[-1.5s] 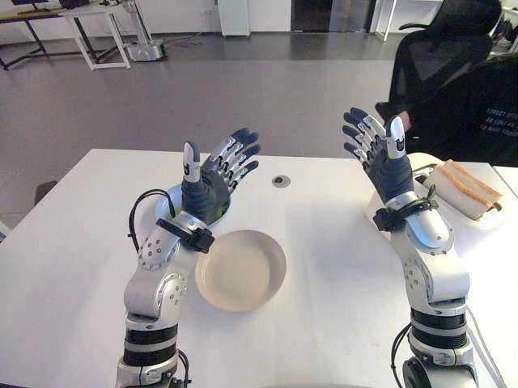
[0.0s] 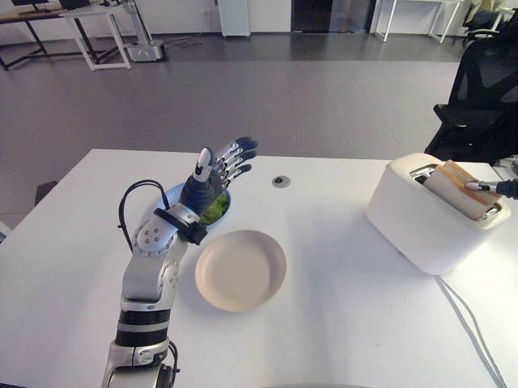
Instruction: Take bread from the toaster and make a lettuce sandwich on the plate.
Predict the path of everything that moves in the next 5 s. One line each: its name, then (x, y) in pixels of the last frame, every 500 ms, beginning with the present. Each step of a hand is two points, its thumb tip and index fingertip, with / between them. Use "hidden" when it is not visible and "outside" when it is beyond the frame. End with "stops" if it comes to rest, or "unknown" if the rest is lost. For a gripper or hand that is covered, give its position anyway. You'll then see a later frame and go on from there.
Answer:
white bread slice: (464, 195) (389, 187) (314, 179) (245, 233) (242, 268) stops
green lettuce leaf: (197, 209) (197, 209) (197, 209) (197, 209) (197, 209) (198, 209) (199, 209) (202, 208) (206, 206) (218, 205) (237, 213)
left robot hand: (206, 150)/(249, 139) (200, 148)/(228, 133) (194, 146)/(207, 128) (176, 142)/(174, 117) (185, 158)/(180, 132) (198, 191)/(182, 160) (201, 218)/(190, 190) (197, 221)/(195, 200) (195, 218)/(198, 199) (206, 214)/(213, 194) (227, 213)/(235, 194)
right robot hand: (466, 186)/(493, 166) (398, 179)/(412, 157) (329, 172)/(330, 148) (258, 220)/(251, 200) (248, 247)/(243, 230) (244, 219)/(242, 212) (245, 207)/(242, 199) (244, 202)/(240, 193) (245, 201)/(241, 192) (247, 201)/(243, 192) (249, 199)/(245, 192)

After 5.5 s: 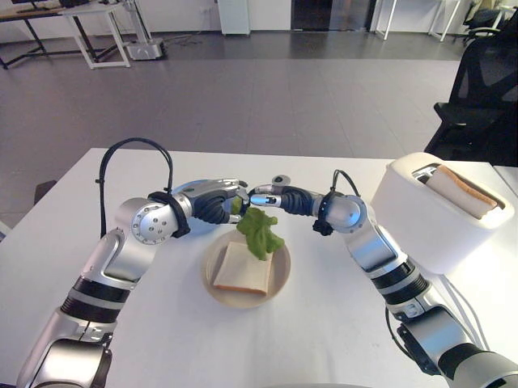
white bread slice: (456, 201) (456, 201) (456, 201) (456, 201) (456, 201) (455, 201) (438, 163) (352, 164) (259, 241) (255, 250) (251, 259)
green lettuce leaf: (256, 229) (260, 251) (250, 260) (255, 268) stops
left robot hand: (240, 218)/(245, 200) (241, 242)/(248, 226) (224, 251)/(231, 235) (243, 240)/(242, 216) (227, 197)/(227, 173) (223, 191)/(223, 167) (221, 190)/(221, 165) (215, 183)/(213, 157) (212, 192)/(215, 164) (226, 240)/(248, 216) (240, 289)/(280, 268)
right robot hand: (251, 199)/(248, 193) (252, 200)/(248, 192) (251, 200)/(248, 193) (267, 191)/(266, 180) (348, 153)/(357, 130) (418, 181)/(426, 159) (433, 152)/(442, 130) (350, 149)/(354, 129) (252, 224)/(244, 208) (248, 233)/(241, 219) (244, 242)/(238, 230)

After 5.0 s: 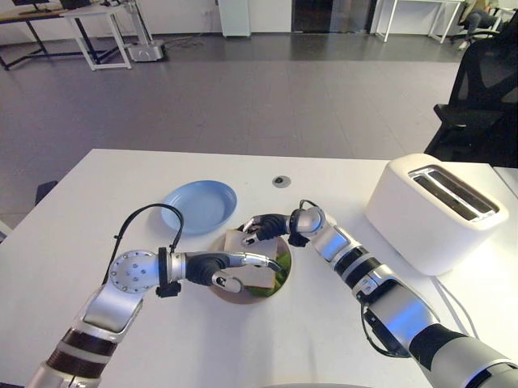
white bread slice: (246, 264) (247, 264) (248, 263) (249, 264) (264, 264) (264, 265) (303, 238) (300, 202) stops
white bread slice: (251, 259) (253, 260) (256, 260) (257, 261) (268, 259) (269, 259) (306, 232) (303, 198) stops
green lettuce leaf: (258, 268) (259, 268) (260, 268) (261, 270) (274, 263) (274, 264) (310, 236) (308, 200) stops
beige plate: (248, 265) (249, 264) (251, 263) (253, 264) (264, 264) (265, 265) (302, 236) (300, 201) stops
left robot hand: (240, 289)/(280, 268) (246, 287)/(278, 265) (252, 286)/(276, 261) (252, 279)/(275, 260) (206, 221)/(206, 236) (208, 298)/(215, 297) (269, 268)/(272, 269) (308, 237)/(314, 232) (268, 198)/(289, 180) (228, 158)/(264, 128) (196, 127)/(244, 86)
right robot hand: (244, 242)/(238, 230) (244, 232)/(244, 231) (244, 222)/(250, 231) (243, 118)/(231, 133) (325, 196)/(321, 203) (335, 333)/(334, 346) (306, 276)/(303, 285) (321, 236)/(316, 239) (353, 195)/(333, 190) (386, 153)/(349, 140) (412, 120)/(362, 100)

